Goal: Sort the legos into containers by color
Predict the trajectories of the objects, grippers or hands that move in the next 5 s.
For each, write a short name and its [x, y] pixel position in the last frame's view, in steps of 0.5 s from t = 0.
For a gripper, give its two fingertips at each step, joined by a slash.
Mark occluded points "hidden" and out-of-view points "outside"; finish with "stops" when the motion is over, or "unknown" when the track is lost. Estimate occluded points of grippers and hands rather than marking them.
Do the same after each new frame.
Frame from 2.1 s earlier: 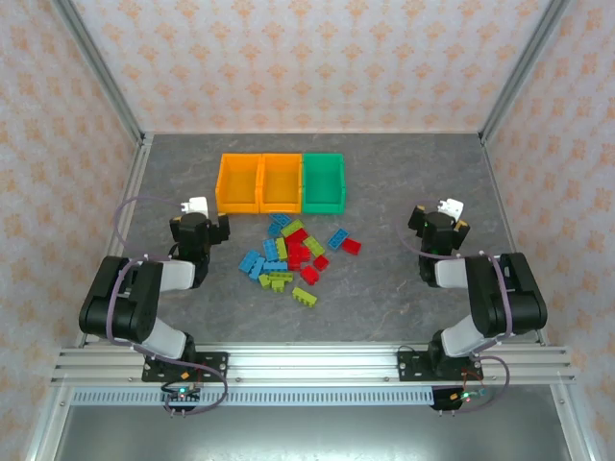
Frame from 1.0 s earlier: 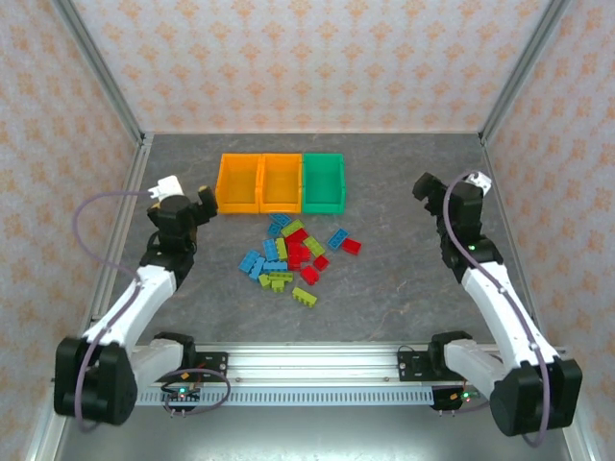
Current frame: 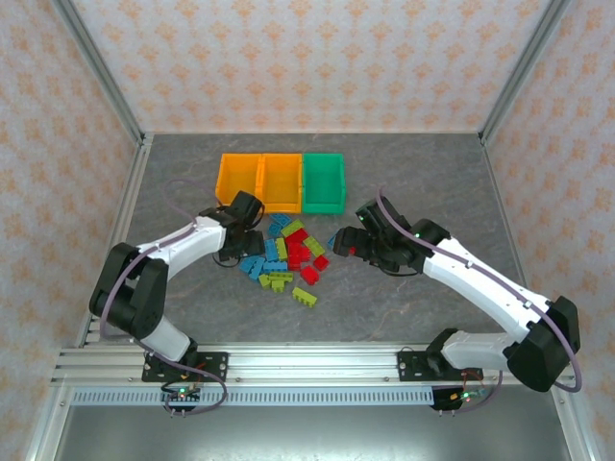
blue lego brick: [249, 260] [239, 264] hidden hidden hidden [239, 179] hidden hidden [234, 182] stops
red lego brick: [351, 246] [351, 246] [351, 246] [351, 246] [351, 246] [351, 246] hidden hidden [350, 203] hidden hidden
robot's left gripper: [233, 253]/[256, 249] [227, 256]/[244, 250] [221, 261]/[246, 253] [231, 253]/[240, 251] [229, 168]/[238, 166] [222, 162]/[240, 158] [234, 195]/[258, 203] [236, 229]/[262, 247] [227, 226]/[256, 245] [218, 224]/[250, 242] [214, 224]/[247, 238]
robot's right gripper: [342, 246]/[376, 257] [343, 245]/[377, 256] [342, 247]/[376, 258] [336, 251]/[370, 261] [340, 244]/[374, 256] [352, 238]/[386, 252] [344, 253]/[377, 246] [342, 253]/[357, 242] [353, 240]/[362, 238] [323, 174]/[332, 175] [314, 178]/[330, 178]

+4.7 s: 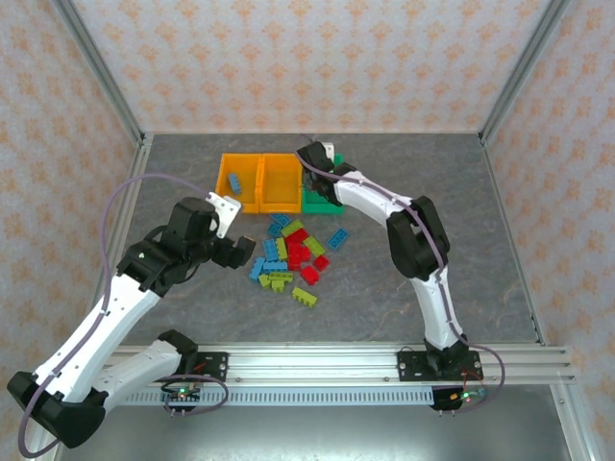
long green lego brick: [305, 297] [305, 297] [305, 297] [305, 297] [308, 286] hidden hidden [279, 181] stops
robot's left gripper: [216, 223]/[248, 240] [219, 233]/[246, 236] [284, 289]/[314, 281] [294, 299]/[317, 287] [300, 296]/[307, 294] [278, 195]/[286, 193] [272, 175]/[286, 173] [257, 188]/[274, 186] [243, 257]/[260, 258] [247, 267]/[261, 268] [253, 264]/[257, 264]
robot's right gripper: [314, 177]/[326, 177] [325, 182]/[344, 182] [360, 232]/[386, 237] [367, 231]/[395, 236] [361, 241]/[388, 246] [356, 235]/[381, 242] [368, 236]/[393, 244] [350, 240]/[375, 250] [338, 244]/[364, 253] stops

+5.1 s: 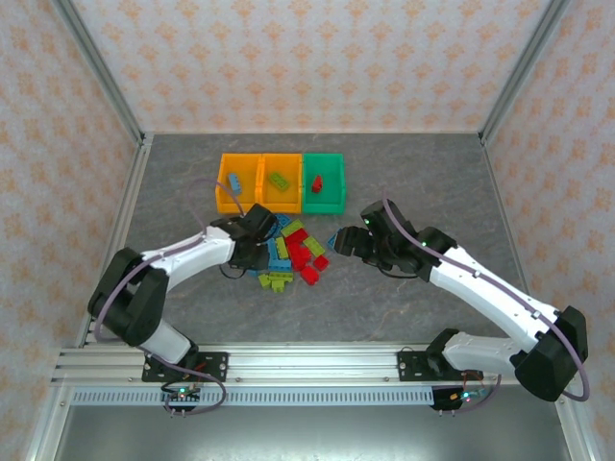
red lego brick: [317, 183] [317, 183] [317, 183] [317, 183] [317, 183] [317, 183] [317, 183] [320, 196] stops
blue lego brick: [256, 265] [238, 178] [234, 173] stops
red lego brick: [295, 253] [295, 253] [295, 253] hidden hidden [292, 241] hidden [318, 177] stops
robot's left gripper: [252, 261]/[256, 261] [223, 178]/[228, 177] [223, 161]/[238, 158] [232, 199]/[251, 203] [223, 233]/[249, 245] [218, 234]/[248, 247] [215, 236]/[246, 249] [211, 235]/[243, 247] [227, 256]/[252, 250] [255, 280]/[270, 274] [254, 285]/[262, 282]
robot's right gripper: [341, 243]/[367, 252] [340, 240]/[366, 250] [344, 238]/[369, 247] [297, 243]/[322, 243] [289, 253]/[302, 250] [294, 253]/[303, 251] [314, 179]/[325, 178] [311, 165]/[332, 165] [317, 221]/[347, 221] [323, 238]/[353, 240] [322, 238]/[353, 240]

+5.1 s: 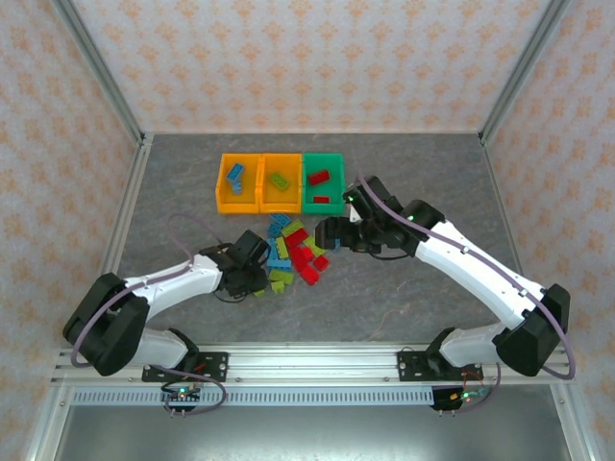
small green lego brick: [258, 290] hidden [276, 181] [272, 186] [271, 186] [271, 186] hidden hidden hidden [272, 184] [272, 184]
small green lego brick: [278, 287] [278, 287] [278, 287] [278, 287] [278, 287] [278, 287] hidden hidden [273, 197] stops
robot's left gripper: [254, 286]/[259, 284] [256, 214]/[262, 212] [265, 160]/[277, 157] [249, 176]/[262, 173] [255, 266]/[270, 264] [266, 283]/[284, 283] [272, 279]/[282, 279] [266, 177]/[275, 176] [262, 176]/[280, 175] [235, 215]/[260, 230] [243, 246]/[265, 275]
robot's right gripper: [320, 239]/[351, 242] [313, 240]/[343, 243] [326, 237]/[357, 241] [329, 237]/[361, 246] [317, 244]/[348, 252] [319, 239]/[350, 248] [319, 239]/[350, 248] [329, 240]/[360, 250] [332, 257]/[363, 262] [297, 278]/[323, 269] [303, 281]/[312, 277]

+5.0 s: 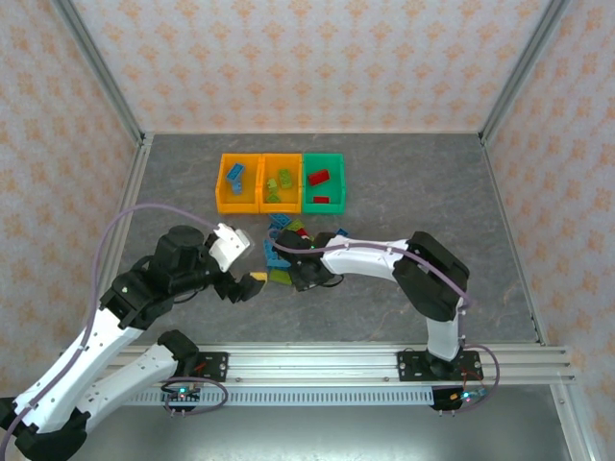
small red lego brick: hidden [321, 262] [321, 262] hidden hidden hidden hidden [317, 189] stops
robot's left gripper: [243, 245]/[265, 274] [248, 249]/[268, 283] [229, 239]/[257, 267] [226, 239]/[255, 267] [226, 239]/[255, 267] [225, 240]/[254, 267] [225, 240]/[254, 267] [227, 239]/[256, 267] [231, 234]/[260, 239] [297, 268]/[309, 265] [291, 269]/[310, 265]
robot's right gripper: [303, 281]/[312, 277] [322, 222]/[332, 222] [314, 173]/[335, 175] [319, 227]/[342, 227] [317, 268]/[337, 257] [318, 267]/[326, 262] [331, 203]/[340, 202] [313, 171]/[333, 172] [353, 191]/[380, 195] [372, 232]/[400, 242] [378, 235]/[407, 244]

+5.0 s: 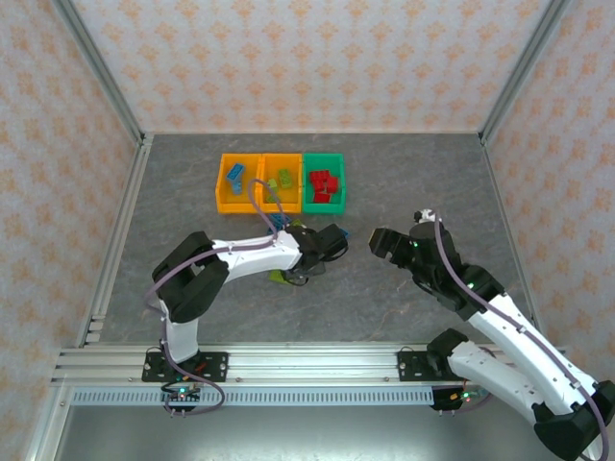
small red lego brick: hidden hidden [314, 253] [314, 253] [314, 253] [314, 253] hidden hidden hidden [312, 180] [313, 182]
long green lego brick: [281, 277] [269, 291] stops
robot's left gripper: [291, 269]/[310, 265] [298, 267]/[307, 265] [320, 220]/[330, 218] [317, 177]/[334, 174] [299, 175]/[321, 177] [246, 233]/[265, 249] [249, 234]/[267, 252] [249, 233]/[266, 251] [252, 237]/[271, 263] [237, 227]/[267, 254] [236, 244]/[273, 238]
robot's right gripper: [378, 235]/[407, 244] [378, 236]/[408, 245] [379, 235]/[407, 246] [387, 236]/[415, 249] [366, 238]/[391, 248] [308, 245]/[332, 244] [303, 250]/[320, 249] [308, 254]/[316, 253] [326, 197]/[332, 198] [317, 173]/[332, 174] [346, 183]/[374, 189]

